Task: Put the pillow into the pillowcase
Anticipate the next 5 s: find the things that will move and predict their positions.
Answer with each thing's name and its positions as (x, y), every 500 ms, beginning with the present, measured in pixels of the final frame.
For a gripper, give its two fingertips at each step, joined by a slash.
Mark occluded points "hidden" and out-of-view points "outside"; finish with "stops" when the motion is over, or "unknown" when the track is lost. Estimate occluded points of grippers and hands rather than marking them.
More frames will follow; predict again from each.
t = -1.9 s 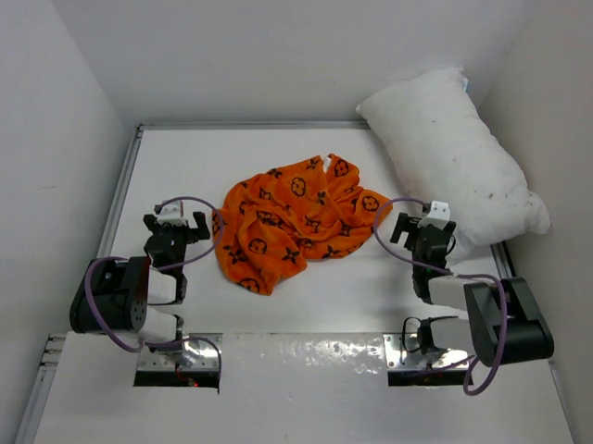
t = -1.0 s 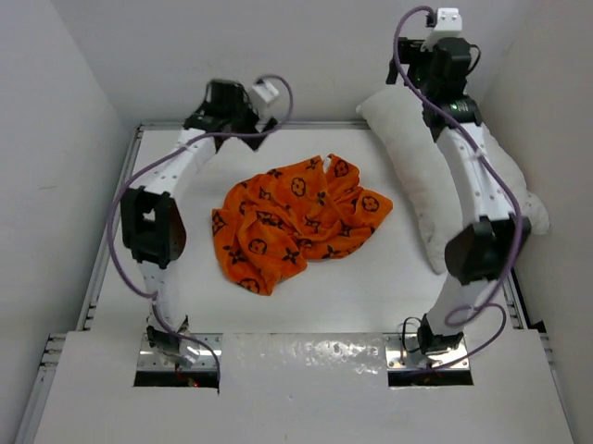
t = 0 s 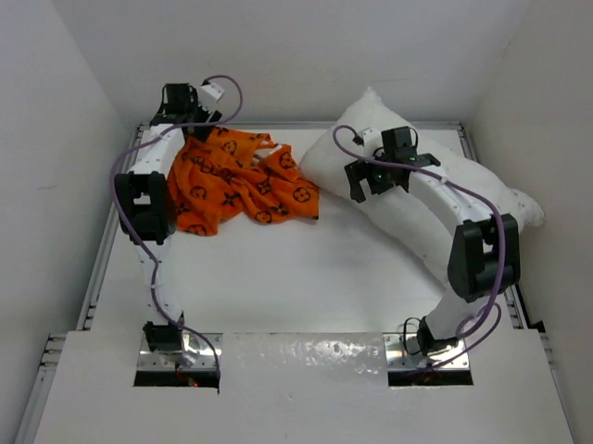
white pillow: (422, 187) (423, 189) (423, 190) (423, 190) (422, 190) (408, 194) (356, 198) (348, 197) (363, 193) (362, 195) (346, 197)
robot's left gripper: (189, 118)/(208, 132) (256, 141)/(266, 148) (238, 158)/(249, 163) (236, 142)/(237, 142) (255, 125)/(256, 125) (251, 126)/(252, 126) (264, 121)/(265, 122) (253, 152)/(253, 153) (236, 144)/(236, 145) (247, 131)/(248, 131) (261, 140)/(261, 141)
robot's right gripper: (353, 196)/(379, 182) (309, 140)/(325, 138) (286, 194)/(300, 193) (296, 211)/(310, 203) (385, 83)/(413, 90) (370, 140)/(371, 140) (287, 162)/(288, 162) (301, 158)/(301, 158) (316, 155)/(317, 155) (302, 165)/(303, 164) (286, 164)/(287, 163)

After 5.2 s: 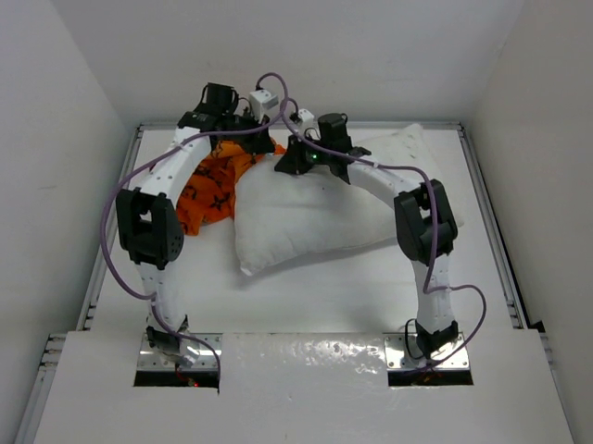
white pillow: (338, 198) (354, 197) (355, 197) (355, 197) (355, 196) (355, 195) (367, 196) (385, 198) (394, 199) stops
orange patterned pillowcase: (226, 182) (226, 185) (223, 185) (222, 185) (222, 185) (224, 186) (230, 185) (237, 182) (240, 181) stops
robot's left gripper: (274, 148)/(274, 149) (290, 166)/(292, 173) (224, 143)/(227, 145) (240, 168)/(249, 178) (255, 179)/(256, 180) (251, 180)/(252, 181) (242, 161)/(243, 162) (254, 173)/(258, 178) (263, 167)/(273, 176) (270, 168)/(271, 168) (268, 177)/(269, 177)
robot's right gripper: (277, 167)/(278, 167) (306, 146)/(321, 150) (322, 113)/(326, 111) (275, 157)/(293, 141) (269, 157)/(287, 141) (267, 149)/(272, 145) (316, 124)/(316, 124) (335, 120)/(339, 120) (336, 106)/(350, 101) (310, 199)/(327, 173) (310, 167)/(311, 167)

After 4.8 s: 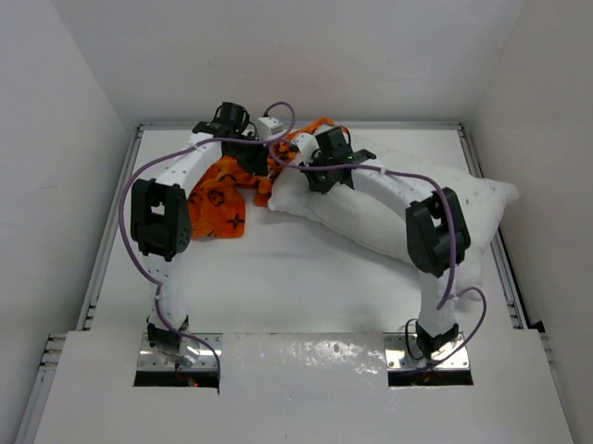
white pillow: (395, 199) (389, 191) (385, 188) (383, 189) (383, 189) (380, 190) (377, 190) (355, 214) (352, 217) (354, 213) (353, 212)
orange patterned pillowcase: (242, 181) (244, 181) (244, 179) (242, 179) (239, 179) (239, 179) (239, 179) (228, 181) (228, 181) (230, 180) (231, 177)
robot's left gripper: (268, 174)/(269, 175) (276, 182)/(277, 183) (290, 158)/(290, 158) (281, 159)/(284, 160) (281, 139)/(293, 151) (277, 104)/(298, 113) (292, 138)/(294, 139) (301, 117)/(302, 118) (320, 126)/(320, 127) (320, 146)/(321, 147) (297, 118)/(313, 139)
robot's right gripper: (313, 187)/(314, 186) (321, 140)/(322, 140) (309, 147)/(310, 147) (300, 163)/(301, 163) (309, 145)/(332, 139) (334, 112)/(357, 116) (331, 139)/(334, 139) (304, 155)/(305, 155) (310, 144)/(310, 144) (326, 134)/(327, 134) (336, 131)/(362, 130)

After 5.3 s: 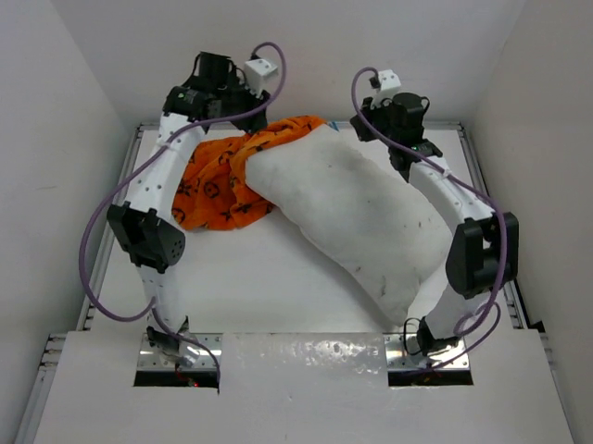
white pillow: (352, 212) (352, 212) (353, 213) (353, 213) (352, 208) (350, 205) (346, 204) (340, 199) (341, 195) (341, 191) (333, 193)
orange patterned pillowcase: (232, 176) (232, 176) (232, 176) (232, 176) (229, 178) (227, 183) (224, 189) (224, 188) (222, 184) (220, 183) (217, 189)
robot's left gripper: (260, 119)/(268, 126) (222, 187)/(244, 200) (239, 202)/(255, 210) (248, 207)/(249, 207) (261, 204)/(262, 206) (244, 157)/(259, 181) (223, 173)/(232, 179) (219, 174)/(223, 176) (231, 176)/(232, 176) (280, 151)/(281, 152) (247, 168)/(260, 180)
robot's right gripper: (350, 121)/(351, 120) (298, 172)/(323, 152) (297, 186)/(314, 173) (304, 174)/(305, 174) (311, 155)/(312, 155) (280, 178)/(302, 171) (268, 181)/(286, 159) (259, 183)/(274, 165) (265, 173)/(266, 173) (271, 129)/(271, 129) (276, 168)/(297, 157)

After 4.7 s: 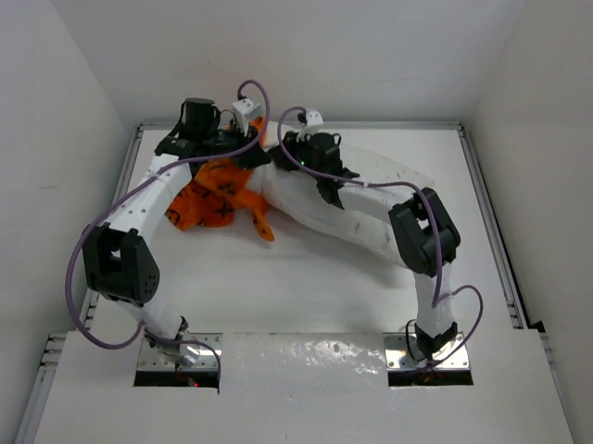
white pillow: (341, 191) (329, 194) (326, 201) (305, 237) (290, 240) (320, 235) (325, 232) (325, 231) (324, 230) (329, 211) (338, 188)
orange patterned pillowcase: (220, 185) (216, 191) (216, 191) (213, 187) (226, 170) (245, 166) (246, 161) (249, 159) (252, 158) (246, 159) (231, 164)
robot's left gripper: (270, 158)/(273, 160) (240, 145)/(258, 157) (242, 143)/(258, 148) (263, 144)/(264, 144) (297, 140)/(298, 141) (303, 156)/(304, 159) (252, 120)/(276, 138) (196, 200)/(222, 201) (225, 204)/(235, 202) (237, 179)/(238, 179) (271, 182)/(272, 183)
robot's right gripper: (269, 150)/(276, 149) (298, 130)/(322, 124) (283, 156)/(299, 158) (274, 176)/(275, 175) (287, 162)/(288, 162) (317, 148)/(318, 149) (335, 139)/(350, 141) (263, 155)/(290, 133) (272, 194)/(281, 185) (288, 153)/(289, 153) (288, 142)/(289, 142)

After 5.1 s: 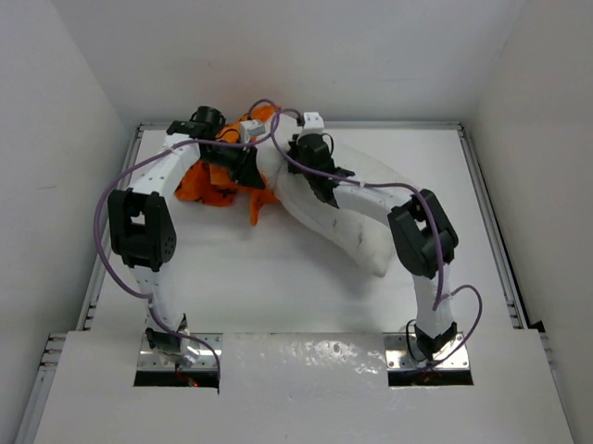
white pillow: (338, 191) (328, 193) (324, 196) (324, 210) (314, 220) (321, 229) (327, 228) (334, 226) (340, 224) (340, 224) (332, 218)
orange patterned pillowcase: (228, 166) (221, 173) (221, 176) (220, 179) (224, 177) (238, 162) (246, 159) (253, 156) (260, 154) (263, 154) (259, 147)
robot's left gripper: (264, 184)/(266, 187) (249, 138)/(254, 145) (256, 121)/(274, 132) (249, 117)/(264, 124) (279, 116)/(280, 117) (308, 132)/(309, 133) (316, 152)/(318, 159) (279, 103)/(300, 125) (237, 147)/(250, 156) (245, 155)/(255, 162) (262, 137)/(263, 137)
robot's right gripper: (289, 154)/(290, 154) (300, 128)/(304, 127) (298, 137)/(318, 138) (297, 156)/(297, 156) (287, 164)/(288, 163) (299, 147)/(300, 147) (329, 143)/(331, 143) (339, 129)/(365, 129) (276, 166)/(301, 147) (281, 182)/(305, 162) (282, 171)/(288, 167)

